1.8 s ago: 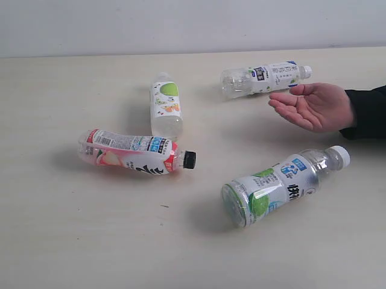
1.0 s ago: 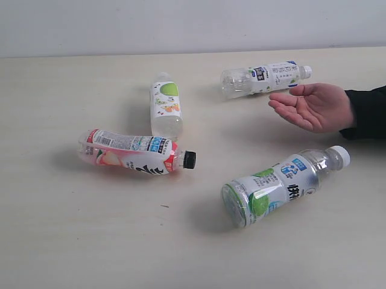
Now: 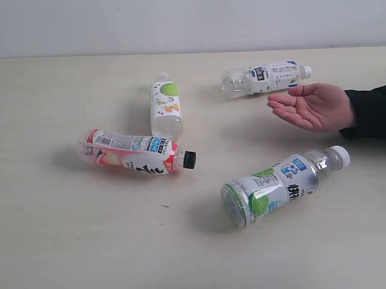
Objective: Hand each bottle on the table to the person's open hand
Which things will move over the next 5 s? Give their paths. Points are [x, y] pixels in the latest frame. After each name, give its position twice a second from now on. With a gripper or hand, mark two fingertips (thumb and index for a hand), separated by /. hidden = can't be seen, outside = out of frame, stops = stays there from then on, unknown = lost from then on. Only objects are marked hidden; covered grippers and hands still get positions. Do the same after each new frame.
left gripper: outside outside outside [61, 107]/[48, 99] [106, 132]/[116, 87] [121, 156]/[130, 116] [120, 160]/[130, 121] [120, 165]/[130, 126] [121, 170]/[131, 131] [120, 172]/[130, 133] [118, 166]/[127, 132]

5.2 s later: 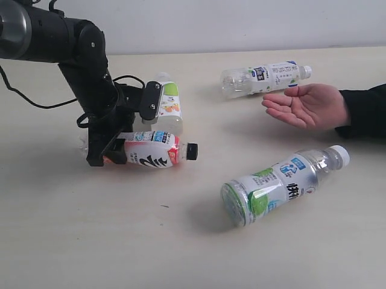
pink-label bottle with black cap: [137, 148] [134, 154] [134, 150] [222, 90] [314, 70] [314, 89] [315, 104] [315, 104] [315, 104] [315, 104] hidden
left gripper: [120, 161]/[127, 132] [116, 167]/[125, 137] [116, 164]/[124, 132] [228, 112]/[208, 85] [330, 79]/[297, 73] [331, 90]/[297, 95] [331, 97]/[297, 112] [327, 92]/[290, 110] [322, 87]/[284, 108] [311, 82]/[274, 104] [268, 77]/[247, 89]
person's hand: [285, 92]/[264, 96] [285, 92]/[264, 96] [285, 92]/[264, 95] [286, 91]/[264, 95] [286, 91]/[264, 94] [287, 92]/[265, 95] [290, 91]/[267, 96] [296, 87]/[269, 93] [302, 82]/[271, 90] [308, 78]/[273, 87] outside

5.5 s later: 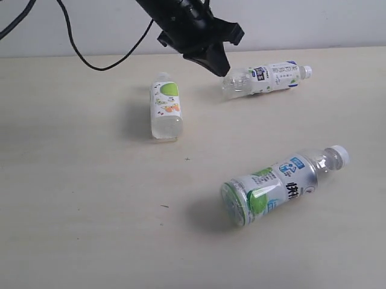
square bottle with fruit label: [166, 108] [166, 108] [166, 108] [166, 108] [166, 108] [166, 108] [165, 109] [163, 109] [162, 107] [170, 96] [222, 77]
left gripper: [226, 72]/[221, 75] [183, 71]/[178, 73] [158, 66]/[153, 69] [160, 73]/[147, 75] [174, 78]/[140, 80] [185, 83]/[135, 86] [183, 94]/[140, 96] [180, 105]/[144, 106] [178, 110]/[144, 110] [187, 102]/[151, 99] [243, 80]/[201, 77]
person's hand: outside outside outside [365, 32]/[350, 21] [324, 55]/[303, 52] [291, 74]/[266, 77] [291, 75]/[268, 77] [291, 76]/[269, 78] stops

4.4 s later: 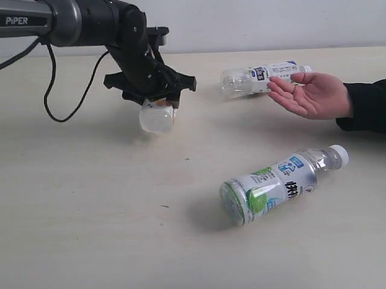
square bottle with fruit label: [161, 100] [205, 81] [291, 65] [323, 84] [311, 92] [304, 97] [303, 98] hidden hidden hidden hidden
left gripper: [177, 107]/[143, 104] [226, 84]/[185, 80] [313, 61]/[267, 66] [344, 78]/[300, 92] [336, 85]/[291, 98] [333, 89]/[284, 102] [326, 93]/[283, 102] [302, 99]/[289, 103] [289, 135]/[267, 140] [277, 151]/[254, 156] [288, 147]/[263, 146]
person's hand: [291, 77]/[270, 78] [291, 77]/[271, 78] [291, 78]/[267, 83] [292, 82]/[268, 92] [294, 83]/[268, 95] [296, 84]/[267, 97] [296, 84]/[266, 98] outside outside [347, 21]/[371, 24] [303, 59]/[291, 64]

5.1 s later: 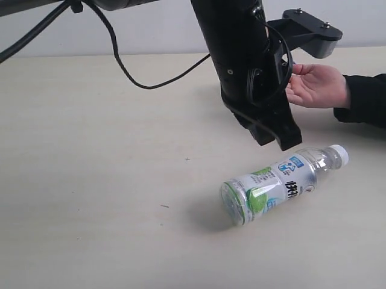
large bottle with lime label: [280, 184] [281, 185] [281, 185] [280, 184] [288, 162] [320, 65] [329, 96] [310, 100] [314, 106] [324, 101] [340, 96]
left gripper: [292, 146]/[265, 143] [299, 169]/[273, 154] [303, 190]/[277, 165] [300, 208]/[274, 172] [295, 182]/[277, 155] [343, 78]/[296, 73] [350, 92]/[308, 108] [330, 95]/[291, 113] [341, 93]/[289, 117] [333, 76]/[291, 96] [301, 53]/[274, 62]
person's hand: [292, 69]/[271, 73] [291, 70]/[270, 75] [293, 71]/[270, 76] [293, 72]/[270, 77] [292, 73]/[269, 78] [289, 77]/[264, 82] [291, 84]/[265, 93] [297, 83]/[271, 96] [302, 82]/[277, 96] [315, 75]/[294, 82] [332, 65]/[314, 66]

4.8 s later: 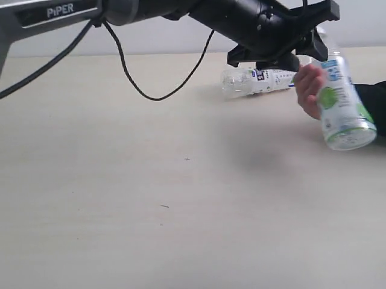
left gripper: [324, 58]/[296, 69] [267, 45]/[242, 53] [199, 40]/[174, 48] [139, 79]/[132, 51] [50, 162]/[67, 100] [0, 197]/[22, 118] stops
right gripper: outside outside outside outside outside outside outside outside outside [265, 46]/[285, 53] [260, 71]/[273, 62]
person's hand: [332, 65]/[314, 66] outside outside [376, 66]/[352, 96] [317, 71]/[290, 85] [293, 73]/[264, 82] [291, 75]/[263, 84] [292, 75]/[264, 84] [293, 77]/[265, 85] [292, 80]/[264, 88] [291, 83]/[263, 91]

